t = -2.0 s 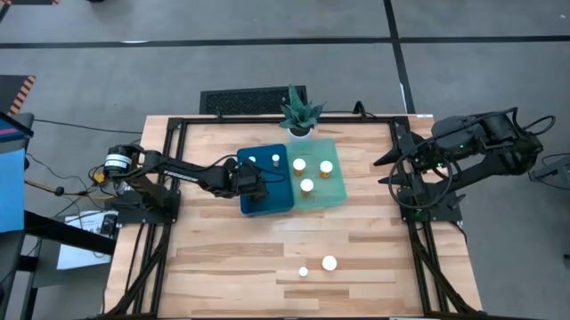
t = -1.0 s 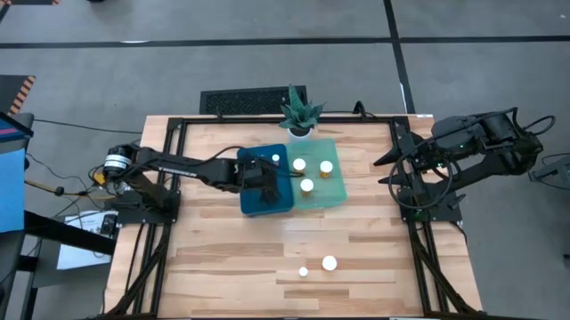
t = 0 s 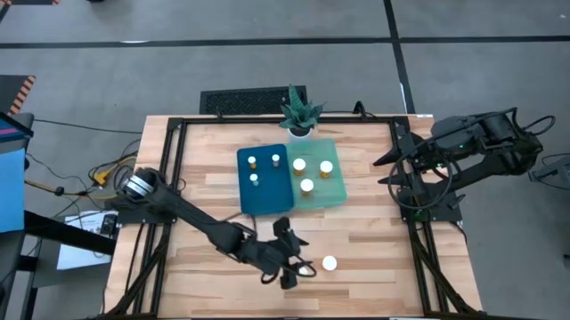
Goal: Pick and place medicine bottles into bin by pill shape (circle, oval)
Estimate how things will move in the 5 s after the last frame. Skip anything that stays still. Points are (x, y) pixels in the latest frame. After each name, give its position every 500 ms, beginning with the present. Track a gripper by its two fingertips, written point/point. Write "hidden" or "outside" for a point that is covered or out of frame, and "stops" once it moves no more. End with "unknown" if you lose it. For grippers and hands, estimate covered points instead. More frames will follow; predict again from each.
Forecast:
small white-capped medicine bottle: (303, 271) hidden hidden (303, 271) (304, 272) hidden (283, 186) (277, 176) (274, 174) stops
robot's left gripper: (309, 244)/(312, 261) (313, 266)/(314, 282) (304, 264)/(307, 280) (304, 268)/(305, 276) (309, 263)/(311, 271) (298, 217)/(302, 225) (279, 174)/(283, 181) (280, 171)/(284, 177) (272, 169)/(276, 174) stops
robot's right gripper: (377, 182)/(374, 165) (377, 182)/(374, 165) (377, 182)/(374, 165) (377, 182)/(374, 165) (377, 182)/(374, 165) (377, 181)/(374, 165) (363, 169)/(364, 154) (367, 166)/(369, 153) (360, 171)/(363, 159) stops

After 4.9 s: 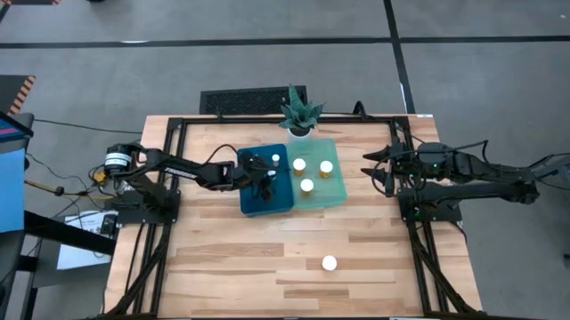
robot's left gripper: (272, 169)/(275, 174) (268, 170)/(271, 175) (267, 169)/(271, 177) (270, 161)/(276, 172) (289, 166)/(295, 179) (313, 198)/(318, 216) (343, 236)/(344, 255) (335, 257)/(335, 276) (331, 252)/(332, 271) (331, 253)/(332, 269) (333, 251)/(335, 264)

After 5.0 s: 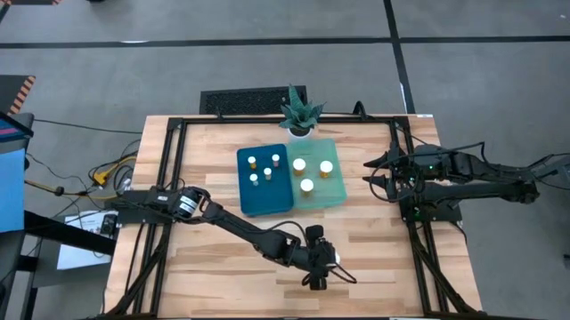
large amber medicine bottle with white cap: (332, 259) hidden hidden hidden hidden hidden hidden hidden hidden (332, 186) (332, 186)
robot's left gripper: (333, 251)/(335, 264) (340, 219)/(342, 233) (336, 177)/(341, 189) (333, 178)/(338, 189) (331, 174)/(337, 185) (331, 176)/(337, 186) (330, 177)/(336, 188) (329, 177)/(337, 191) (338, 172)/(345, 188) (297, 152)/(306, 170) (236, 166)/(245, 178)

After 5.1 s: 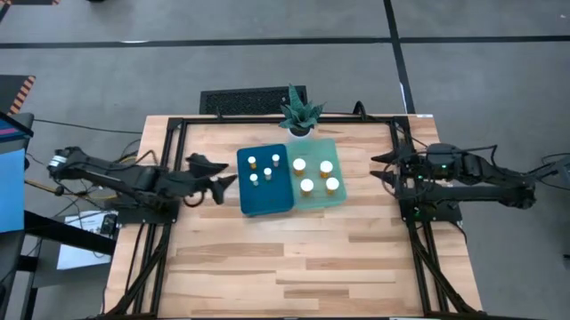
robot's left gripper: (230, 166)/(238, 176) (215, 164)/(222, 171) (214, 166)/(220, 174) (211, 169)/(217, 176) (215, 173)/(221, 181) (216, 175)/(220, 182) (213, 173)/(218, 181) (213, 174)/(218, 181) (213, 174)/(218, 181) (218, 182)/(219, 195) (221, 202)/(218, 216)
robot's right gripper: (369, 172)/(371, 160) (381, 163)/(384, 153) (361, 176)/(362, 167) (358, 179)/(360, 171) (356, 181)/(358, 174) (359, 191)/(358, 183) stops

